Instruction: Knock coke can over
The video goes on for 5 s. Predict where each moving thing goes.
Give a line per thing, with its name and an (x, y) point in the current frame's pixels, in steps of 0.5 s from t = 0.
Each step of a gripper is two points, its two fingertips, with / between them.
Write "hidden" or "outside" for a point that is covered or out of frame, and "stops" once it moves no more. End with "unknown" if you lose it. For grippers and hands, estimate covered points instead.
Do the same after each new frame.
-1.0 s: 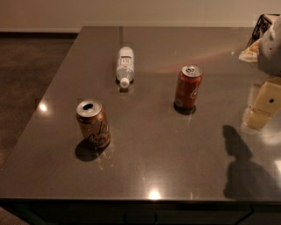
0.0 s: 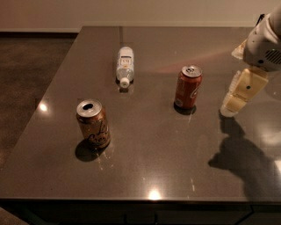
red coke can: (188, 87) (188, 87) (188, 87) (188, 87) (187, 87) (185, 84) (183, 80) (182, 80) (180, 83) (177, 88) (173, 93)
robot gripper: (226, 113)/(233, 54) (207, 104)/(222, 56) (194, 102)/(211, 60) (184, 100)/(199, 65) (181, 94)/(189, 71) (178, 86)/(183, 73) (176, 83)/(181, 70) (175, 82)/(178, 70) (173, 87)/(175, 74) (174, 95)/(175, 78) (175, 104)/(175, 83)

